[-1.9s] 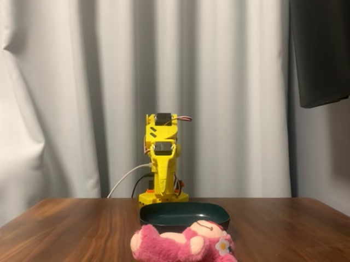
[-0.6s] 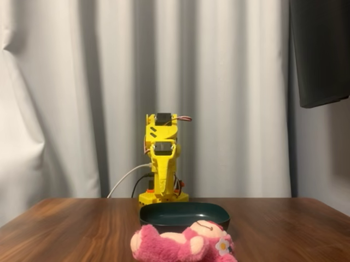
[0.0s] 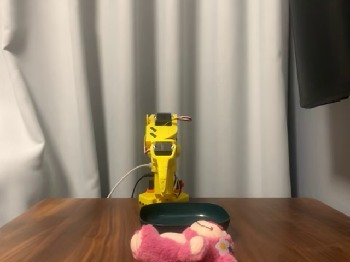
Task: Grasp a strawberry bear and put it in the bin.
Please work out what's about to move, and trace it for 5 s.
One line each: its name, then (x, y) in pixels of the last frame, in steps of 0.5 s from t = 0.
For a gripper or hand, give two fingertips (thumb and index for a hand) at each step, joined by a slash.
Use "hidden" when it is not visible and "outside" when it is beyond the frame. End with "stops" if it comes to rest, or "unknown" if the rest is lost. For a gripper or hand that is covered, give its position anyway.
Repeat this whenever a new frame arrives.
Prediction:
yellow robot gripper: (163, 195)/(164, 194) (163, 195)/(164, 194) (163, 195)/(164, 194) (163, 195)/(164, 194) (163, 195)/(164, 194) (163, 192)/(164, 191) (164, 184)/(164, 186) (165, 165)/(165, 169) (172, 161)/(172, 165) (180, 184)/(180, 187) (176, 202)/(178, 207)

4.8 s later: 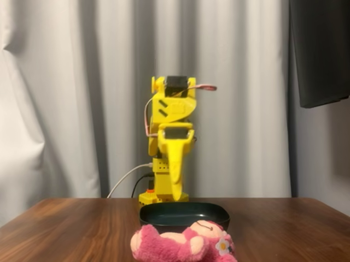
pink plush bear: (184, 245) (184, 245) (184, 245) (184, 245) (184, 245) (184, 245) (183, 245) (183, 245) (183, 245) (191, 241) (192, 240)
yellow robot gripper: (176, 197)/(177, 200) (175, 208)/(179, 218) (178, 217)/(183, 229) (184, 223)/(188, 233) (186, 231)/(190, 239) (180, 240)/(184, 244) (178, 241)/(183, 245) (178, 241)/(182, 244) (178, 241)/(181, 243) (187, 234)/(186, 233) (188, 232)/(187, 230)

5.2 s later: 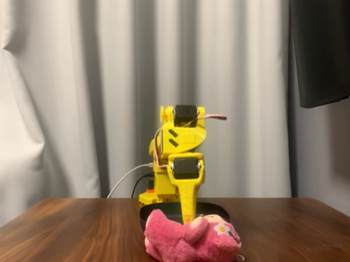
pink plush bear: (192, 239) (194, 241) (195, 243) (197, 245) (200, 244) (207, 241) (192, 240) (192, 243) (195, 245) stops
yellow robot gripper: (189, 230)/(188, 228) (192, 233)/(191, 234) (195, 235)/(194, 239) (198, 238)/(197, 245) (205, 240)/(202, 243) (214, 238)/(209, 235) (199, 248)/(196, 241) (200, 251)/(196, 243) (211, 248)/(201, 243) (195, 201)/(190, 217) (180, 153)/(180, 190)
human hand: outside outside outside outside (183, 261)/(205, 258) (179, 261)/(194, 255) (149, 257)/(159, 237) outside outside outside (186, 261)/(209, 260)

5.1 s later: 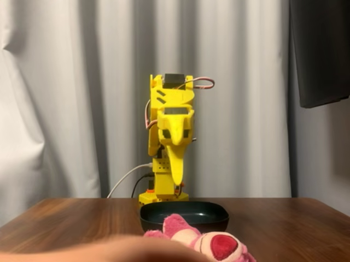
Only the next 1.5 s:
pink plush bear: (195, 245) (194, 242) (193, 240) (192, 238)
yellow robot gripper: (177, 144)/(178, 185) (166, 168)/(170, 199) (156, 192)/(163, 214) (146, 217)/(155, 228)
human hand: (186, 261)/(209, 260) (155, 261)/(176, 260) (124, 261)/(144, 260) (93, 261)/(112, 260)

